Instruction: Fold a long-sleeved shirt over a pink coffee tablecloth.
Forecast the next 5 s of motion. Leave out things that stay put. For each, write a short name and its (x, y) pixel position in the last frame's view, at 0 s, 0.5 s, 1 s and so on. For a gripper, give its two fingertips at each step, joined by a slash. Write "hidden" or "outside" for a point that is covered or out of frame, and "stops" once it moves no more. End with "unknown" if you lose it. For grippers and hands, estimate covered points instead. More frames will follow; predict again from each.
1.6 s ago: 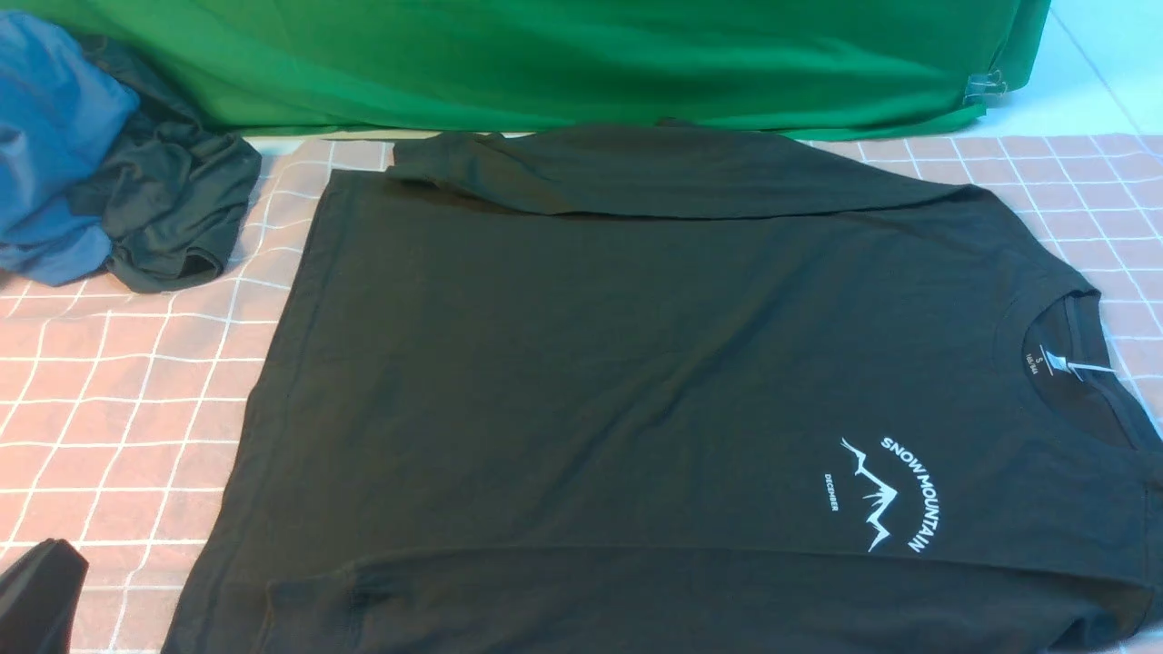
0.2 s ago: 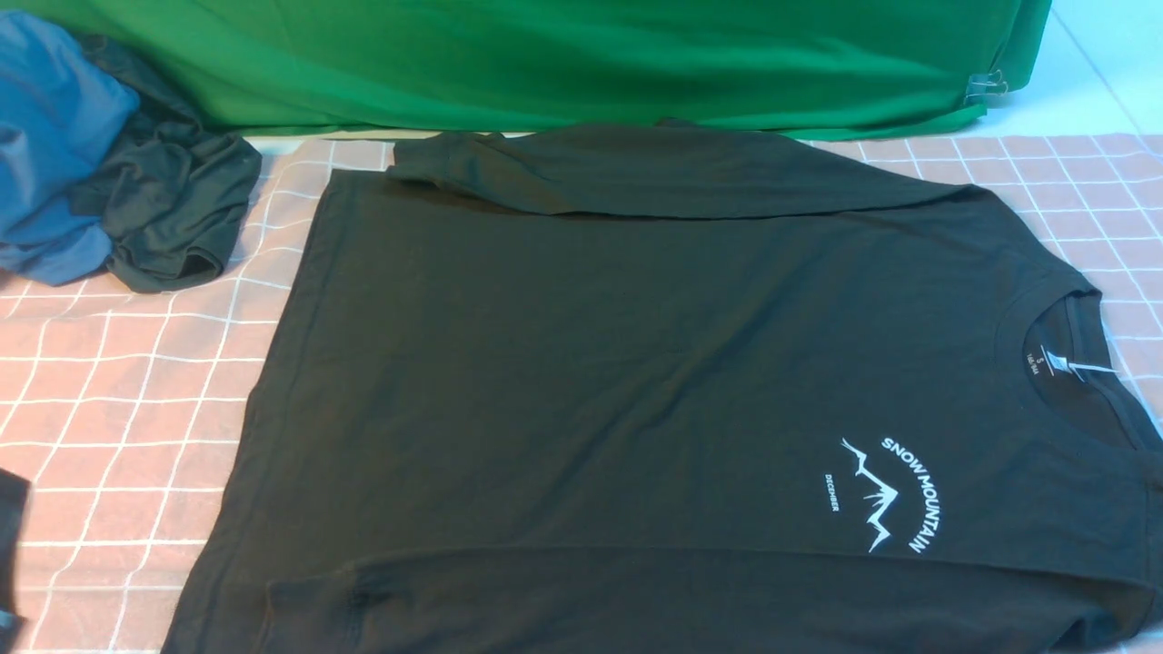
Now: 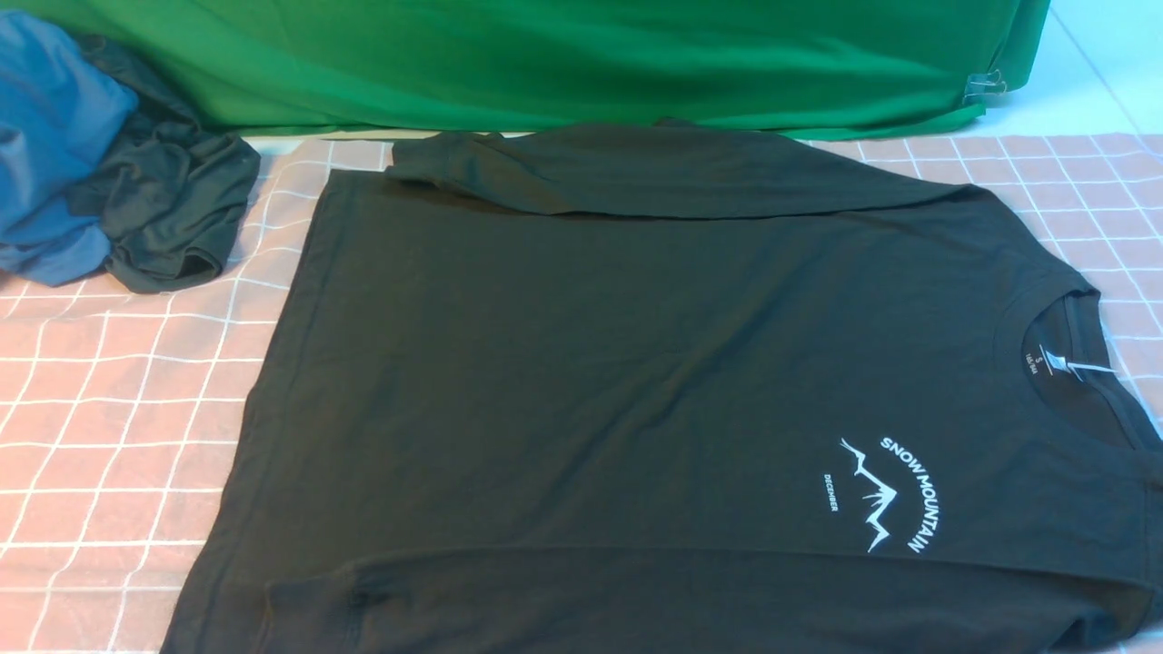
robot's left gripper: outside (61, 420)/(63, 418) (266, 625)/(268, 624) (251, 587)/(275, 586) (250, 601)/(327, 605) (309, 605)/(316, 607) (303, 433)/(310, 434) (314, 271)/(321, 272) (325, 288)/(332, 290) (352, 250)/(359, 252) (359, 244)/(386, 250)
robot's right gripper: outside outside outside (1032, 446)/(1038, 444) (961, 441)/(966, 437) (960, 440)/(966, 437) (959, 439)/(965, 435) (945, 410)/(951, 407) stops

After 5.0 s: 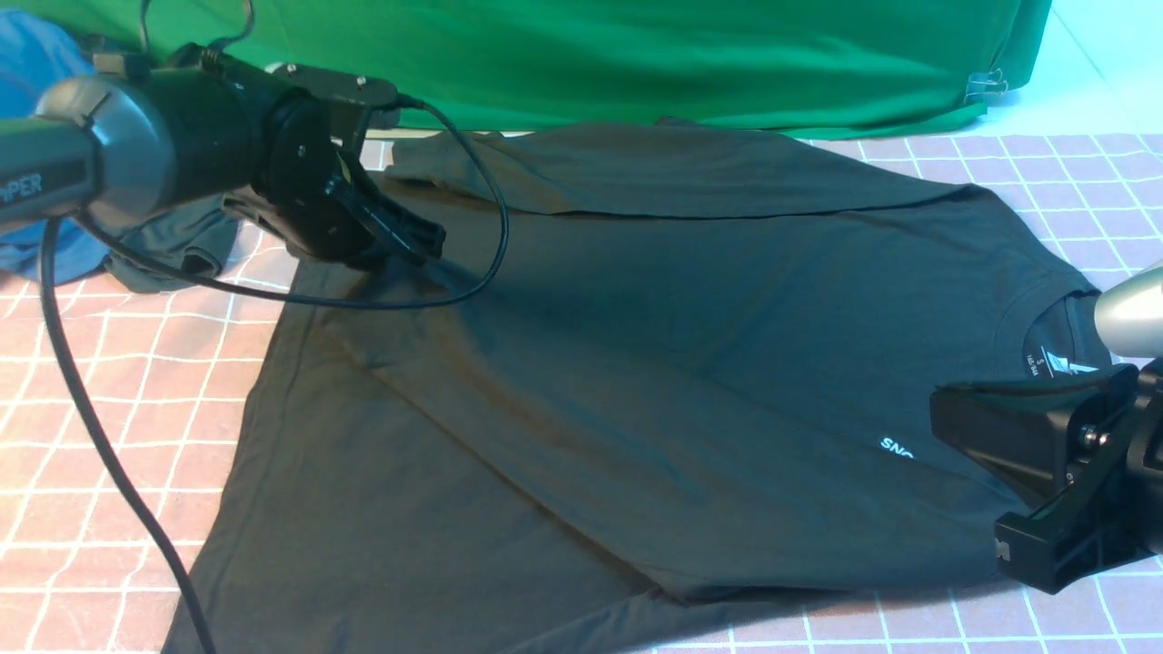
robot's left gripper: (360, 249)/(383, 254) (354, 117)/(396, 99) (379, 178)/(413, 159) (392, 177)/(414, 162) (388, 91)/(391, 89) (355, 87)/(359, 85) (327, 167)/(331, 166) (289, 389)/(294, 388) (271, 441)/(301, 435) (202, 507)/(259, 498) outside
robot's right gripper: (943, 409)/(950, 405) (943, 409)/(950, 405) (943, 409)/(951, 405) (944, 413)/(953, 408) (948, 420)/(957, 415) (949, 422)/(958, 417) (935, 436)/(945, 432) (933, 436)/(943, 432) (953, 435)/(966, 431) (1157, 417)/outside (1101, 413)/(1118, 410)

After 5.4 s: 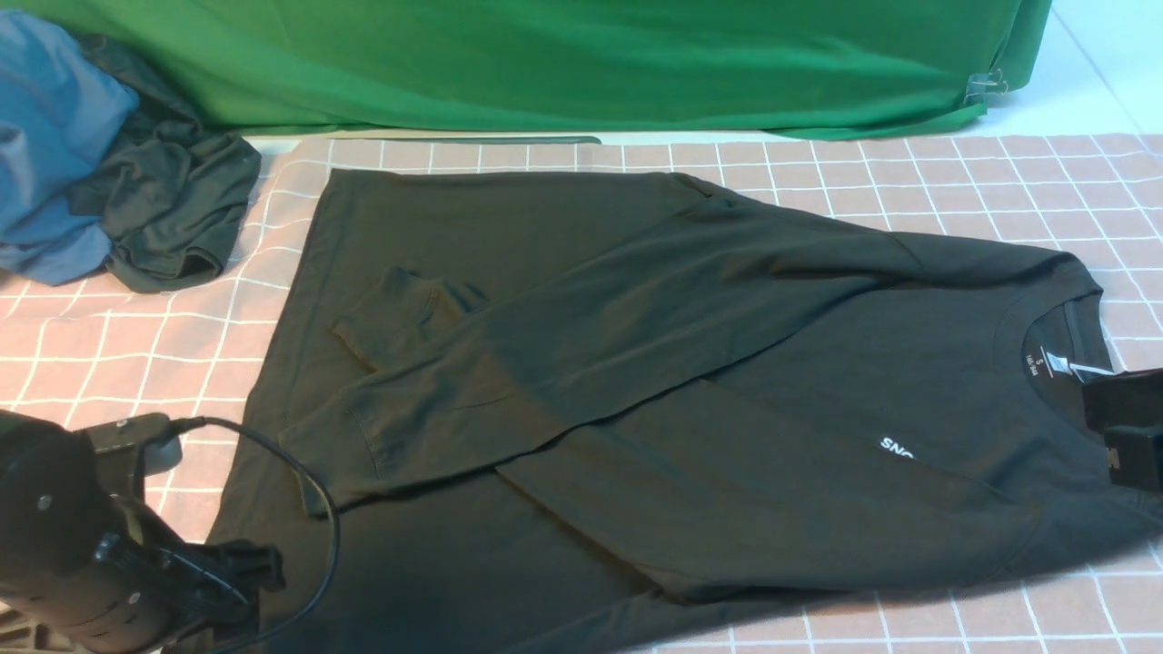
robot's left gripper: (146, 651)/(246, 627) outside (151, 601)/(160, 599) (149, 593)/(158, 591) (154, 586)/(162, 584) (155, 584)/(163, 582) (158, 585)/(166, 583) (160, 585)/(169, 583) (160, 585)/(169, 583) (170, 560)/(178, 557) (169, 561)/(177, 559)
robot's right gripper: (1096, 403)/(1113, 399) (1109, 433)/(1125, 429) (1141, 571)/(1147, 569) (1057, 550)/(1143, 553) (1008, 551)/(1074, 558) (1054, 516)/(1060, 516) (1010, 490)/(1077, 485) (1027, 523)/(1034, 523) (1071, 457)/(1077, 457) (1066, 446)/(1071, 445) (1010, 426)/(1064, 423)

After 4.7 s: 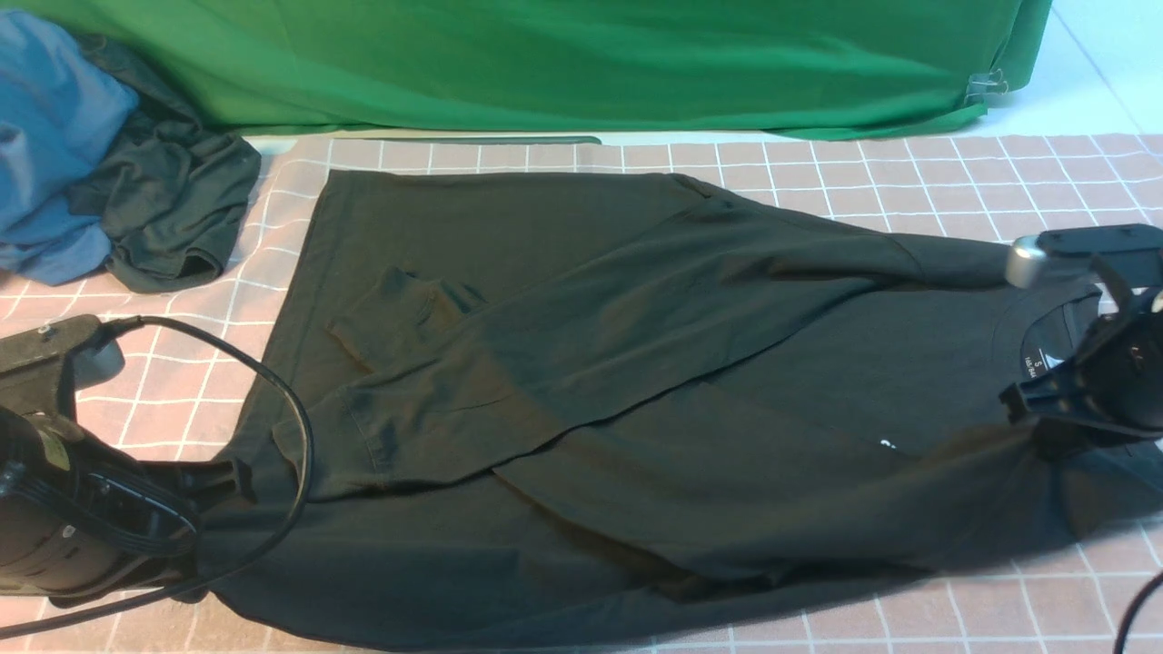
dark long-sleeved shirt: (647, 412) (647, 412) (647, 412) (647, 412) (647, 412) (650, 419) (654, 425) (656, 427) (657, 426) (659, 424) (668, 396)
robot's left gripper: (170, 560)/(178, 557) (169, 561)/(177, 559) (171, 560)/(180, 558) (171, 560)/(179, 558) (171, 560)/(179, 558) (170, 565)/(178, 562) (168, 568)/(176, 565) (167, 568)/(176, 566) (168, 565)/(176, 563) (170, 560)/(178, 557) (181, 492)/(189, 489)
robot's right gripper: (1045, 447)/(1050, 447) (1025, 489)/(1110, 480) (807, 617)/(867, 585) (743, 572)/(803, 550) (754, 558)/(778, 549) (814, 627)/(821, 624) outside/(882, 639) (903, 640)/(937, 578) (874, 652)/(897, 588) (877, 620)/(881, 610) (910, 577)/(914, 567)

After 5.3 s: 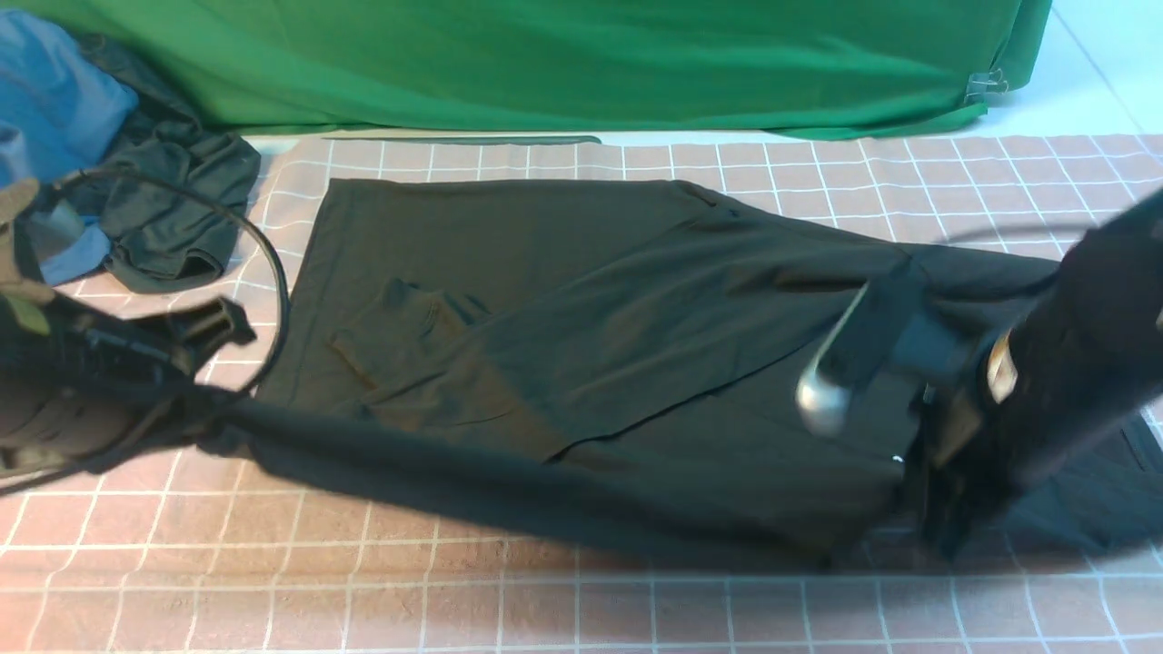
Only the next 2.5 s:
dark long-sleeved shirt: (674, 376) (680, 341) (684, 331) (687, 322) stops
robot's left gripper: (194, 423)/(202, 419) (287, 271)/(292, 267) (352, 225)/(356, 221) (345, 236)/(349, 233) stops
robot's right gripper: (914, 505)/(919, 496) (929, 356)/(936, 350) (893, 324)/(900, 320) (826, 323)/(865, 287) (788, 346)/(818, 303) (776, 291)/(782, 284)

